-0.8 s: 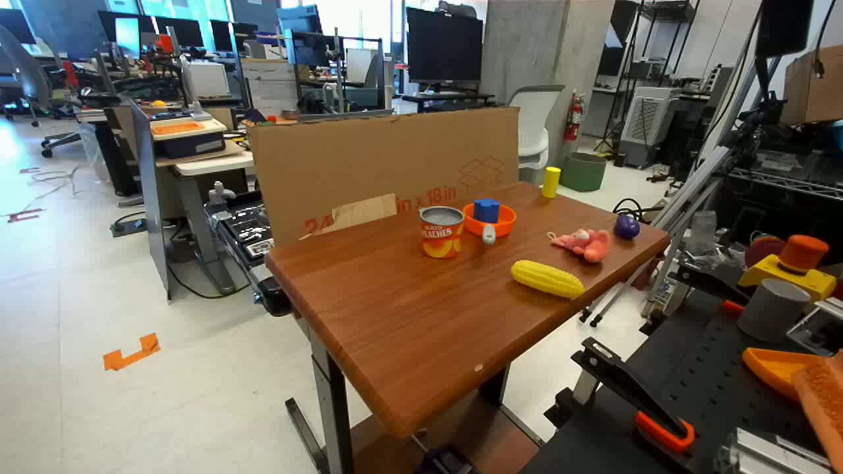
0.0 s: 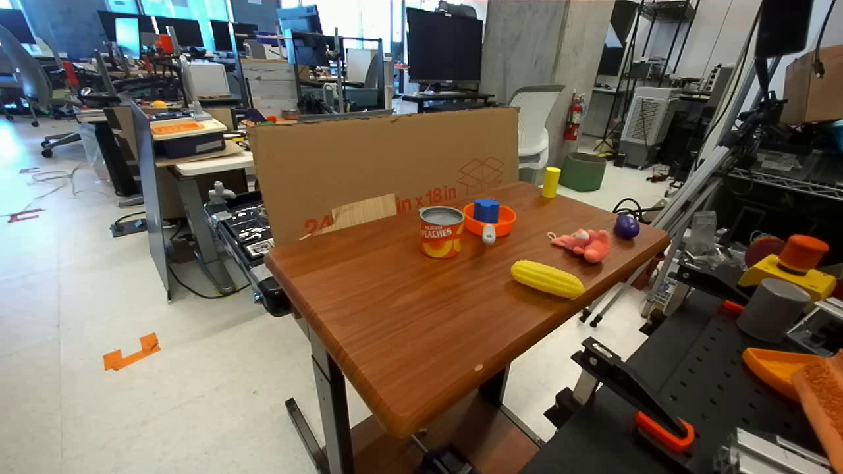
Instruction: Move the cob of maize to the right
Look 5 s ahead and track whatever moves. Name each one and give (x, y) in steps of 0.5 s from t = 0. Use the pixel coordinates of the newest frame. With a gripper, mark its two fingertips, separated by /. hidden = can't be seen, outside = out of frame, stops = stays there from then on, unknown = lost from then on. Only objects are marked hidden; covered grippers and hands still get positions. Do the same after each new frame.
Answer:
yellow maize cob: (547, 278) (547, 278) (547, 278) (547, 278) (547, 278) (545, 277) (539, 273) (532, 176) (554, 61) (556, 60) (549, 115)
gripper: (785, 50)/outside (729, 98)/(710, 96) (641, 162)/(624, 186) (589, 211)/(568, 237) (563, 249)/(541, 277) (551, 277)/(536, 298) (531, 280)/(524, 290) (524, 194)/(513, 198) (542, 59)/(530, 57) (548, 75)/(537, 75) (542, 133)/(532, 135)

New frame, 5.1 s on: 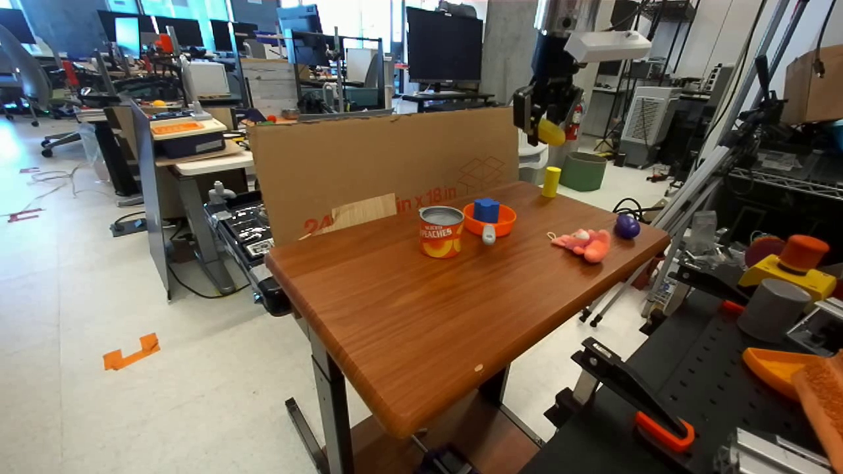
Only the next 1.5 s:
yellow maize cob: (547, 130) (548, 160) (549, 190) (548, 202)
gripper: (542, 145)/(532, 148) (549, 182)/(539, 185) (549, 204)/(539, 208) (550, 208)/(536, 215)

